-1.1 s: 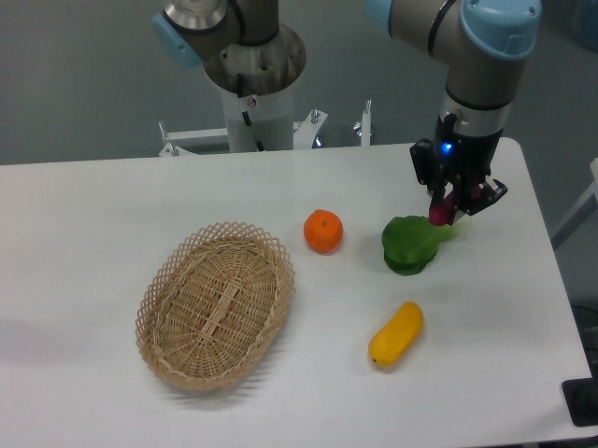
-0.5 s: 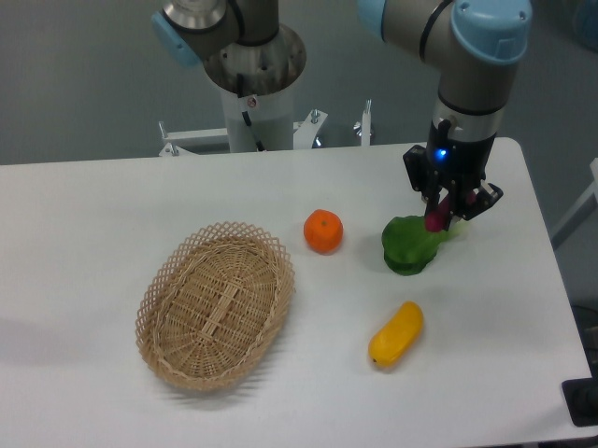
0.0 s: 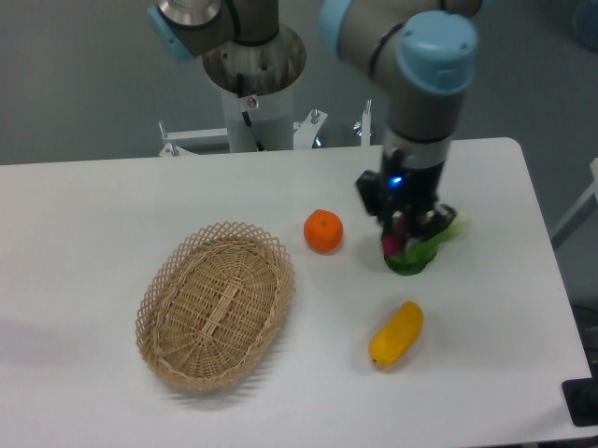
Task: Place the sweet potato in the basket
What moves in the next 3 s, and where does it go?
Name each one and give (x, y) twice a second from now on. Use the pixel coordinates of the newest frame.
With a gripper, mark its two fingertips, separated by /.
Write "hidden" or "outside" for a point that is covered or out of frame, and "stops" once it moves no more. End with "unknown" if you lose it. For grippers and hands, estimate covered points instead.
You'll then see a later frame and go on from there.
purple sweet potato: (394, 238) (296, 274) (249, 297) (246, 310) (243, 322) stops
gripper: (410, 244)/(395, 236) (300, 282)/(284, 276) (238, 318)/(223, 313) (227, 323)/(211, 315) (239, 324)/(198, 304) (242, 343)/(193, 325) (351, 313)/(296, 296)

